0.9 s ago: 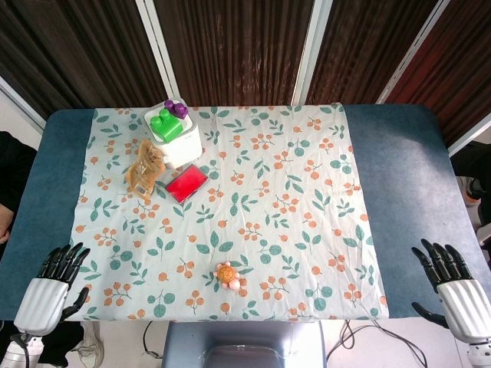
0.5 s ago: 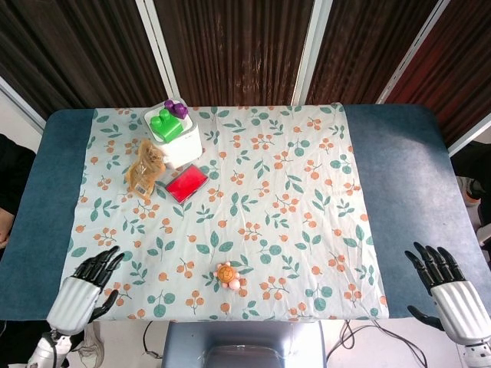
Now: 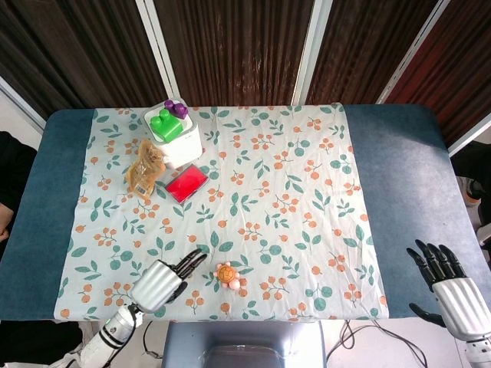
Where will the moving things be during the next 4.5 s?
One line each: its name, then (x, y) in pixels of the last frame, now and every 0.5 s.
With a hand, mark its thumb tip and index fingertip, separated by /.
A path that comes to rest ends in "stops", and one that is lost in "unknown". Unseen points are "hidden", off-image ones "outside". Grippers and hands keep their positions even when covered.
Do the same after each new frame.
left robot hand: (186, 284)/(206, 255) (219, 286)/(236, 265) (220, 288)/(233, 274) (219, 278)/(231, 265) (219, 283)/(233, 266) (219, 284)/(233, 267) (219, 283)/(232, 269) (218, 287)/(233, 268) (186, 283)/(208, 258) (106, 278)/(102, 241)
right robot hand: (410, 304)/(407, 249) (423, 297)/(427, 239) (423, 298)/(428, 241) (423, 300)/(427, 242) (423, 300)/(427, 244) (423, 302)/(427, 244) (422, 302)/(425, 245) (423, 303)/(427, 245) (423, 306)/(426, 248) (400, 314)/(393, 259)

